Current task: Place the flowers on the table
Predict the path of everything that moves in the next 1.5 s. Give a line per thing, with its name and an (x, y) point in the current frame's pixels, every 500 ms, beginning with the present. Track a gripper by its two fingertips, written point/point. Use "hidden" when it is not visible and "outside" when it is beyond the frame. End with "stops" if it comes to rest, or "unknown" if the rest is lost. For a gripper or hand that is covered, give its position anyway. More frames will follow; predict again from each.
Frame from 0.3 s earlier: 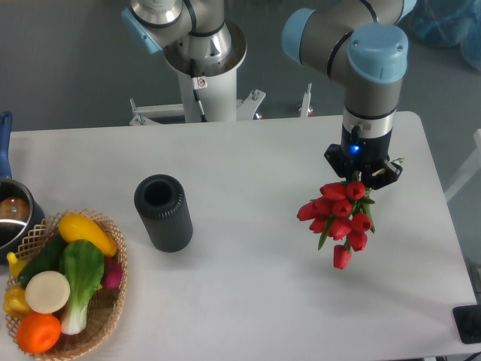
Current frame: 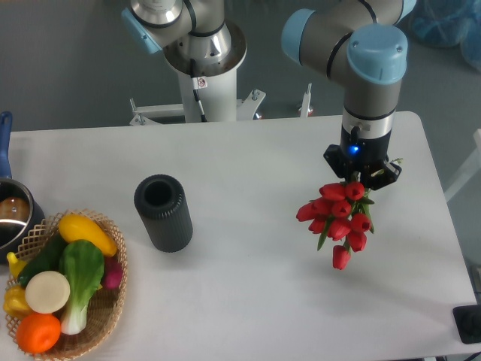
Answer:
bunch of red tulips: (342, 213) (336, 223) (318, 242) (300, 262)
black robot gripper: (355, 187)/(365, 190) (349, 197)/(360, 200) (334, 209)/(359, 219) (319, 221)/(358, 238)

